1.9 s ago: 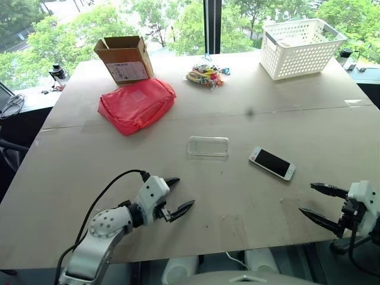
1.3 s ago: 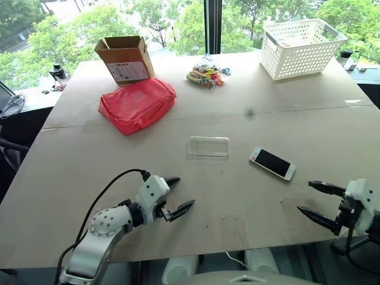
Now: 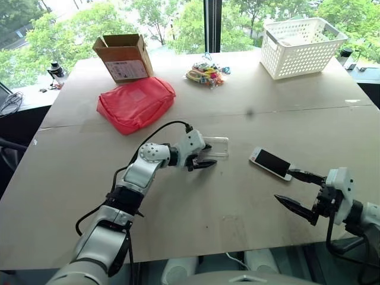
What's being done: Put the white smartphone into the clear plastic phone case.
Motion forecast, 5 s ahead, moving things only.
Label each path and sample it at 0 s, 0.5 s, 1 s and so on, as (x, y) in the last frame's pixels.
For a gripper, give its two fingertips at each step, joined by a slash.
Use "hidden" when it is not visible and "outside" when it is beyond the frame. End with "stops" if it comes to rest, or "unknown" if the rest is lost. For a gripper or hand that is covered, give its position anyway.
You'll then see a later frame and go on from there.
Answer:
clear plastic phone case: (208, 147) (223, 163) (232, 191) (229, 192) (230, 190) (226, 191) (236, 180) (221, 192) (234, 188) (238, 186) (238, 186)
left gripper: (212, 147)/(217, 162) (224, 170)/(225, 179) (234, 193)/(232, 195) (239, 157)/(219, 181) (212, 160)/(222, 181) (216, 164)/(219, 170) (241, 152)/(241, 156) (244, 182)/(241, 185) (282, 153)/(263, 176) (250, 153)/(247, 181) (240, 167)/(240, 175)
right gripper: (287, 171)/(274, 195) (289, 173)/(279, 199) (292, 175)/(281, 202) (293, 174)/(282, 202) (292, 172)/(281, 199) (292, 174)/(281, 201) stops

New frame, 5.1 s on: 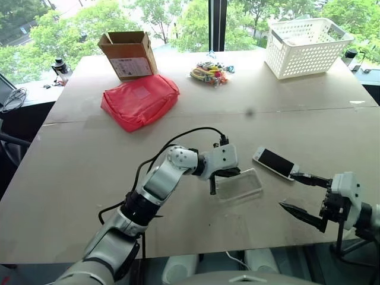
clear plastic phone case: (238, 186) (238, 186) (238, 186) (237, 183) (238, 171) (235, 173) stops
white smartphone: (275, 164) (275, 164) (275, 164) (275, 164) (275, 164) (273, 163) (271, 159) (272, 159) (273, 157) (265, 153) (255, 169)
left gripper: (240, 170)/(240, 173) (247, 153)/(248, 165) (236, 167)/(240, 182) (239, 172)/(239, 175) (242, 154)/(242, 163) (247, 132)/(249, 162) (221, 147)/(224, 178) (218, 148)/(222, 178) (218, 148)/(222, 178) (219, 132)/(226, 160) (237, 144)/(239, 150)
right gripper: (290, 176)/(279, 203) (294, 177)/(282, 204) (296, 177)/(283, 204) (296, 176)/(284, 203) (295, 174)/(284, 202) (296, 162)/(280, 179) (290, 154)/(276, 173) (283, 150)/(275, 171) (283, 152)/(277, 170) (277, 145)/(273, 167) (264, 158)/(263, 182)

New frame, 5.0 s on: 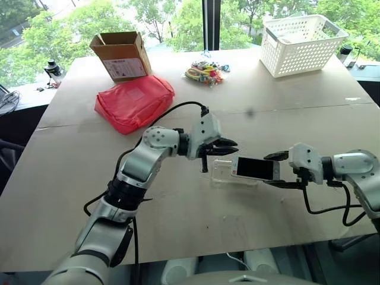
white smartphone: (255, 169) (255, 172) (255, 172) (255, 172) (255, 172) (252, 172) (246, 172) (236, 174) stops
left gripper: (237, 144)/(239, 150) (242, 167)/(243, 170) (244, 168)/(245, 171) (243, 170)/(243, 173) (243, 170)/(243, 172) (205, 150)/(205, 152) (207, 167)/(207, 169) (212, 166)/(212, 168) (207, 154)/(207, 157) (228, 174)/(228, 177) (224, 176)/(224, 179)
right gripper: (264, 158)/(263, 182) (262, 161)/(262, 184) (263, 158)/(264, 182) (267, 151)/(267, 176) (281, 170)/(282, 173) (274, 171)/(275, 173) (269, 171)/(269, 174) (261, 172)/(261, 175) (271, 167)/(271, 170) (253, 168)/(254, 171) (250, 176)/(250, 179)

